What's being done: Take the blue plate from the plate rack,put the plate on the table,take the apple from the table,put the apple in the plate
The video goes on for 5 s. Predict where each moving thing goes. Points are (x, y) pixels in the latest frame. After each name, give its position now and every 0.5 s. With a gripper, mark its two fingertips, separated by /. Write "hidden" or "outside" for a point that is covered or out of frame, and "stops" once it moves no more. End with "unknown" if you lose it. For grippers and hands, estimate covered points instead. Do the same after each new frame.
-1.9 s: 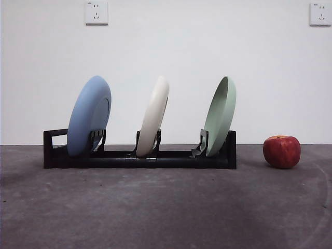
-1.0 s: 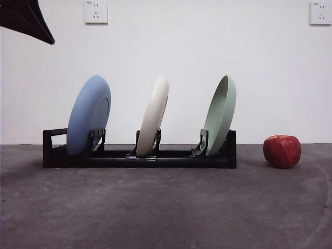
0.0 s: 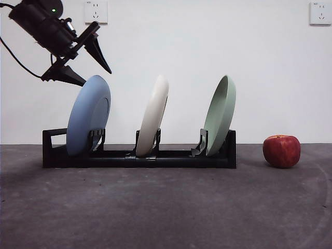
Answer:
blue plate: (89, 116) (89, 116) (90, 115) (89, 100) (90, 52) (118, 42) (138, 119) (133, 179) (131, 194) (130, 200) (130, 200)
left gripper: (92, 88)/(111, 73) (96, 86)/(109, 80) (104, 83)/(108, 82) (103, 75)/(107, 75) outside (189, 22)/(193, 26) (182, 108)/(185, 113) (174, 187)/(176, 194) (162, 161)/(177, 173) outside outside
right gripper: outside outside outside outside outside outside outside outside outside (303, 94)/(331, 103) (274, 109)/(312, 117)

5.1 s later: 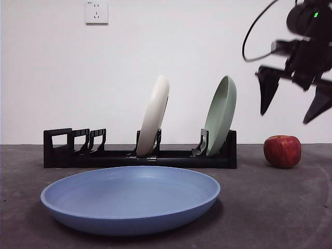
red apple: (282, 151) (283, 151) (293, 152) (286, 76) (172, 100) (142, 155) (138, 177) (135, 177) stops
right gripper: (262, 115)/(304, 123) (266, 138)/(302, 145) (275, 148)/(311, 153) (266, 69)/(311, 75) (146, 88)/(201, 104) (115, 146)/(172, 156) (105, 169)/(171, 176) (99, 142)/(169, 157) outside outside outside

